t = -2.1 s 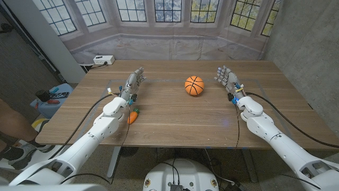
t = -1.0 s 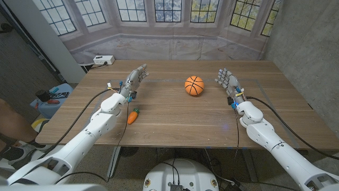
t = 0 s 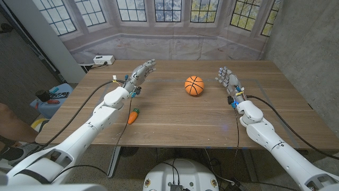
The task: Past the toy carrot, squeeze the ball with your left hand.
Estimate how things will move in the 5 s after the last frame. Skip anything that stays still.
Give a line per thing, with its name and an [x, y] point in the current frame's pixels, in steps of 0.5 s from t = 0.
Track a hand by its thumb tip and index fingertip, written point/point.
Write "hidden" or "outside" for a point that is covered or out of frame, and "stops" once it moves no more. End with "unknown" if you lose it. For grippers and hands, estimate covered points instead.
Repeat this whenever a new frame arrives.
left robot hand: [155, 63]/[154, 59] [163, 62]/[162, 57] [169, 62]/[168, 55] [175, 63]/[175, 53] [179, 64]/[179, 53] [183, 67]/[183, 54] [185, 71]/[185, 56] [187, 75]/[188, 57] [189, 79]/[191, 60] [190, 82]/[193, 63] [192, 84]/[196, 66]
right robot hand: [220, 68]/[225, 67] [221, 68]/[225, 66] [222, 67]/[226, 65] [222, 66]/[227, 64] [223, 65]/[228, 63] [224, 66]/[229, 64] [225, 66]/[229, 64] [225, 66]/[230, 64] [226, 66]/[231, 64] [227, 67]/[232, 65] [229, 68]/[233, 66]

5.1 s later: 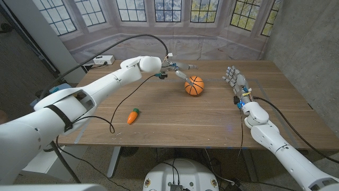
left robot hand: [192, 85]/[197, 67] [193, 87]/[198, 69] [194, 89]/[199, 72] [195, 91]/[200, 74] [195, 91]/[202, 75] [195, 92]/[202, 76] [195, 93]/[202, 77] [195, 92]/[199, 77] [195, 91]/[199, 77] stops
right robot hand: [229, 68]/[234, 66] [231, 69]/[235, 68] [233, 70]/[237, 69] [234, 71]/[239, 70] [235, 72]/[240, 71] [235, 74]/[240, 73] stops

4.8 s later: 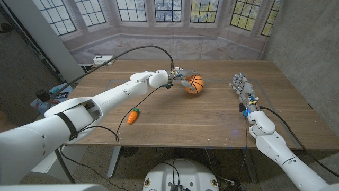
orange toy basketball: [194, 84] [194, 83] [194, 81] [194, 78] [193, 75] [193, 73] [193, 71] [192, 70] stops
left robot hand: [195, 90]/[198, 75] [195, 88]/[197, 74] [195, 85]/[195, 71] [196, 81]/[194, 68] [197, 78]/[192, 66] [197, 75]/[190, 64] [197, 72]/[188, 62] [197, 68]/[186, 62] [194, 66]/[184, 63] [193, 66]/[184, 63] [192, 64]/[183, 63]

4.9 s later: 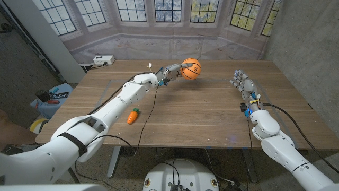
orange toy basketball: [191, 69] [189, 67] [188, 68] [187, 69] [187, 70] [185, 71] [184, 71] [182, 72] [180, 73] [177, 75] [175, 74]
left robot hand: [192, 64]/[184, 63] [189, 62]/[182, 63] [186, 62]/[182, 64] [185, 63]/[181, 66] [183, 64]/[181, 67] [182, 64]/[180, 67] [182, 65]/[179, 68] [181, 67]/[177, 68] [179, 68]/[174, 70] [176, 69]/[171, 71] [174, 67]/[171, 70]
right robot hand: [236, 71]/[240, 70] [235, 71]/[239, 70] [233, 71]/[237, 70] [232, 72]/[235, 70] [230, 72]/[234, 71] [228, 73]/[231, 71] [227, 74]/[231, 72] [227, 74]/[230, 72] [225, 75]/[228, 73] [222, 74]/[224, 73] [220, 73]/[223, 72]

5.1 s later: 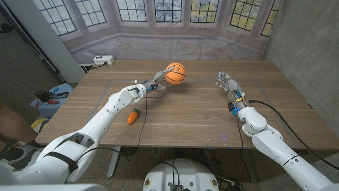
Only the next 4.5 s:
left robot hand: [174, 67]/[171, 70] [174, 65]/[172, 68] [173, 64]/[172, 67] [173, 64]/[173, 67] [172, 64]/[173, 68] [171, 63]/[172, 67] stops

